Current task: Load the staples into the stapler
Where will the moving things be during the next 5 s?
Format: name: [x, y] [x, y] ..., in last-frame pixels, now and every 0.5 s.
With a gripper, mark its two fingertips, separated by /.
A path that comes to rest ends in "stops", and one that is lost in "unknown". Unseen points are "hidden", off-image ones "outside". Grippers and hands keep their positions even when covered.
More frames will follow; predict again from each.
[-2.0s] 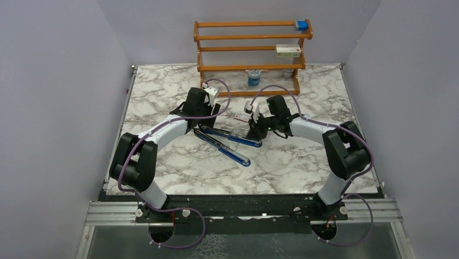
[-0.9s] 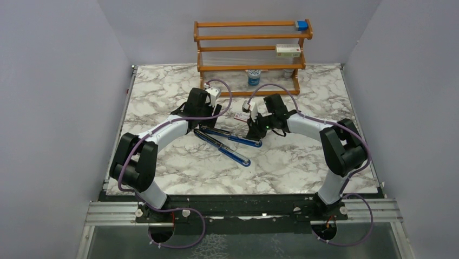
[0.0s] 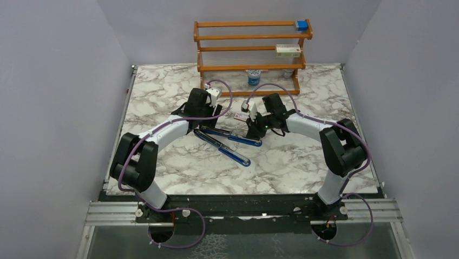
robot's right gripper: [247, 136]/[248, 135] [246, 138]/[247, 137] [243, 142]/[244, 141] stops

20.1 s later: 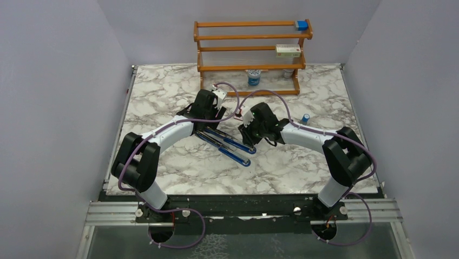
robot's left gripper: [203, 114]/[216, 121] [203, 114]/[216, 121] [202, 114]/[215, 122] [200, 113]/[213, 119] [192, 118]/[209, 116] [192, 133]/[208, 128] [193, 132]/[208, 127] [192, 133]/[207, 128] [193, 138]/[207, 133] [197, 146]/[209, 137] [204, 140]/[211, 129]
robot's right gripper: [243, 142]/[247, 138] [238, 140]/[241, 136] [243, 143]/[246, 139] [246, 140]/[250, 135] [241, 161]/[244, 155] [239, 158]/[242, 153] [240, 154]/[244, 149] [240, 159]/[244, 154] [240, 155]/[241, 153] [237, 155]/[239, 154] [235, 156]/[236, 154]

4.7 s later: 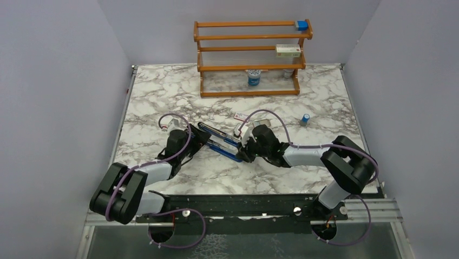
robot's left gripper: [200, 144]/[210, 134] [204, 139]/[210, 129] [196, 134]/[199, 127] [195, 126]/[198, 123] [194, 127]/[200, 126] [201, 132]/[208, 132] [208, 136]/[214, 138] [213, 139]/[227, 145] [205, 132]/[223, 136] [189, 127]/[206, 125] [196, 125]/[211, 121]
robot's right gripper: [235, 156]/[237, 154] [235, 156]/[236, 154] [235, 155]/[236, 154] [234, 155]/[235, 153] [228, 154]/[229, 152] [222, 156]/[225, 146] [240, 146]/[248, 136] [254, 142]/[266, 135] [244, 155]/[252, 143] [238, 145]/[245, 134] [246, 148]/[251, 140]

